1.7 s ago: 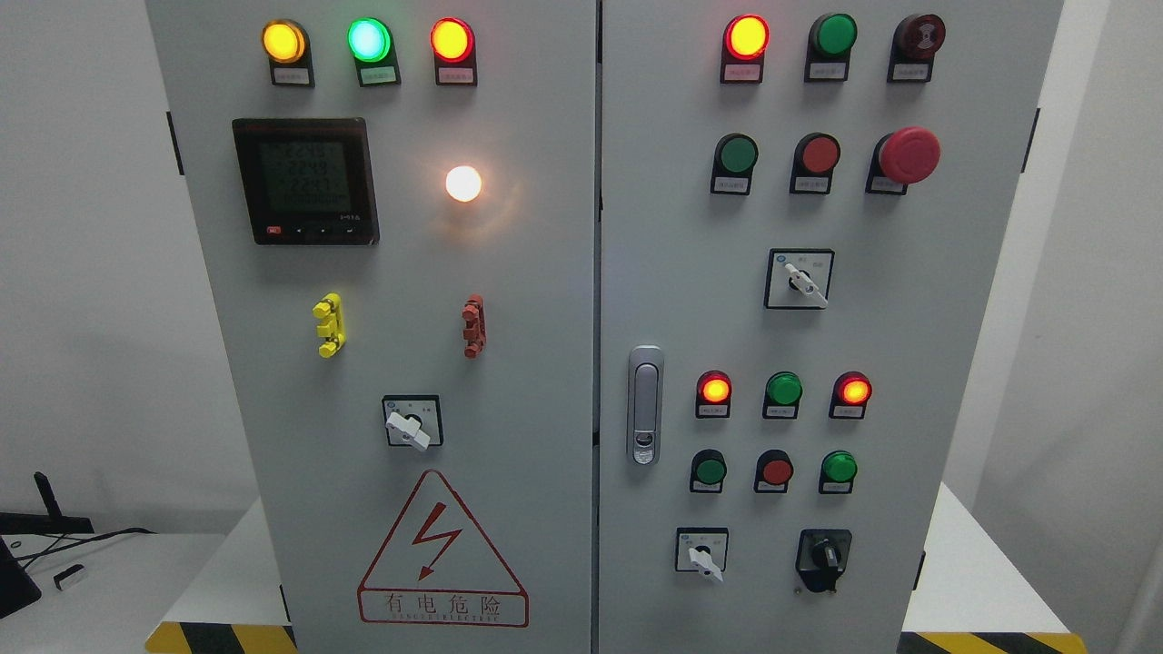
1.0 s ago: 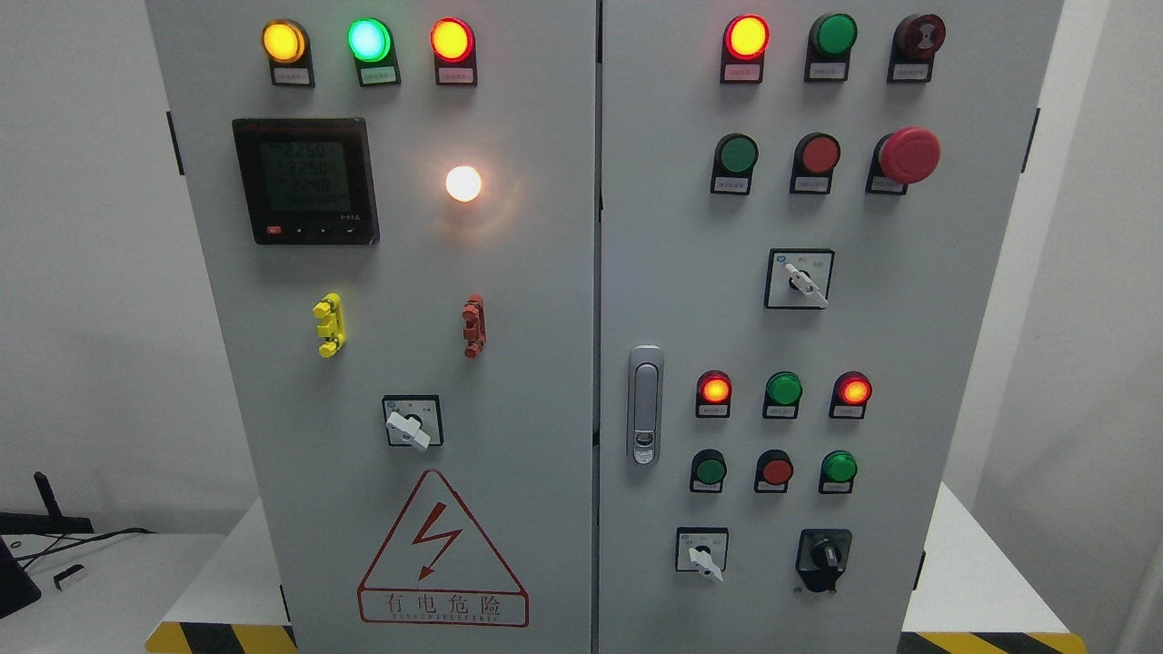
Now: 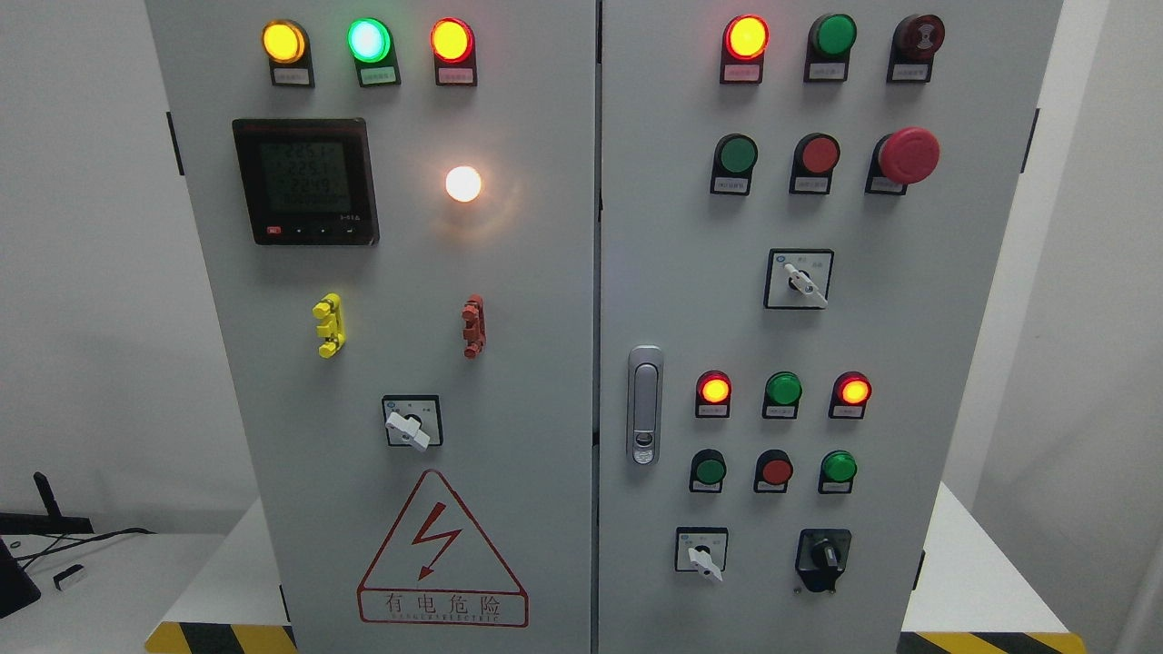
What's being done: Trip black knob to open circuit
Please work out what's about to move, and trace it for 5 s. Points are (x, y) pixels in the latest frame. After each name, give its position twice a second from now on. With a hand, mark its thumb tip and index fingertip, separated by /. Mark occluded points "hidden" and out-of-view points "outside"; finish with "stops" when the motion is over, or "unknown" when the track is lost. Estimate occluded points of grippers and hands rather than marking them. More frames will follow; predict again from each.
five-fingered robot hand: outside outside outside outside outside outside (904, 623)/(915, 615) (896, 607)/(908, 602) (882, 597)/(895, 594) (865, 586)/(877, 582) (851, 580)/(862, 576)

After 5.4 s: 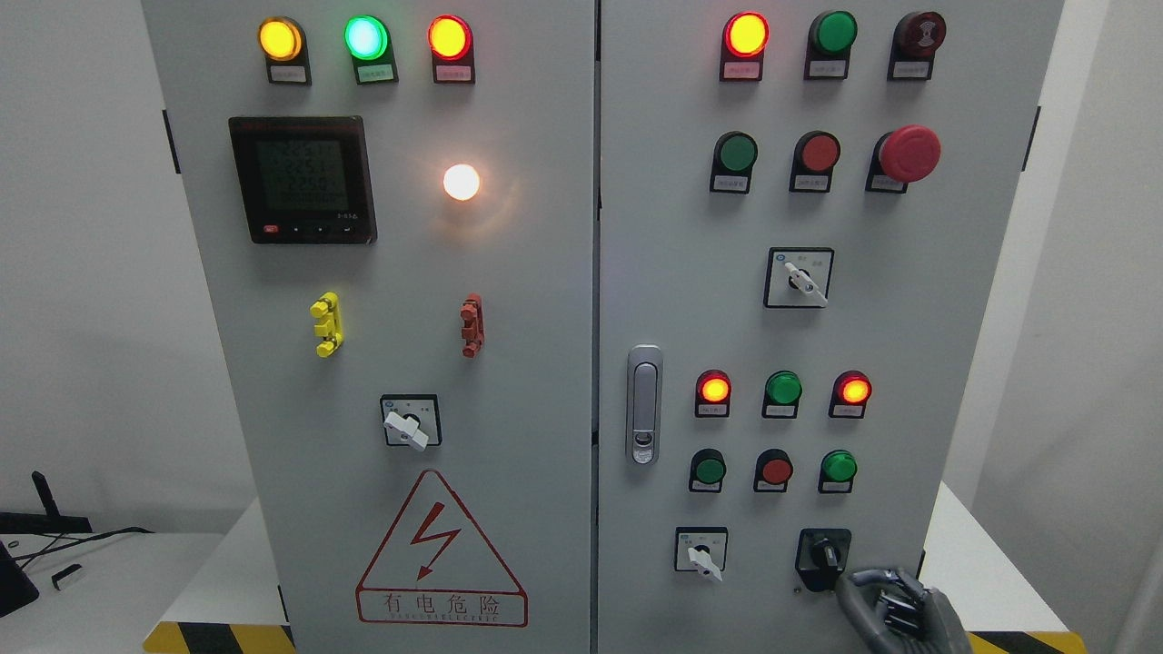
five-fingered robot hand: (843, 580)/(854, 578) (835, 582)/(846, 578) (820, 585)/(835, 581) (814, 582)/(832, 578) (814, 577)/(831, 572) (811, 577)/(827, 571) (801, 580)/(820, 574) (790, 581)/(820, 576) (789, 581)/(820, 574) (794, 584)/(824, 577) (797, 593)/(815, 590)

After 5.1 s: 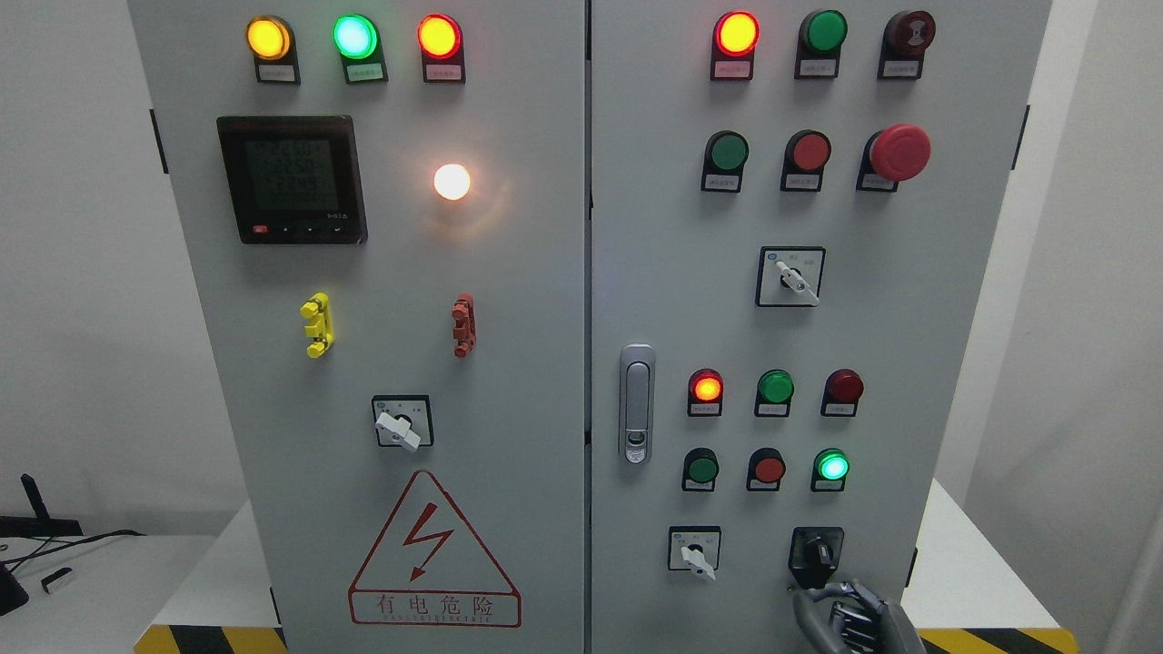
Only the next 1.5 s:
five-fingered robot hand: (798, 596)/(812, 594) (832, 616)/(844, 611) (863, 632)/(876, 629) outside

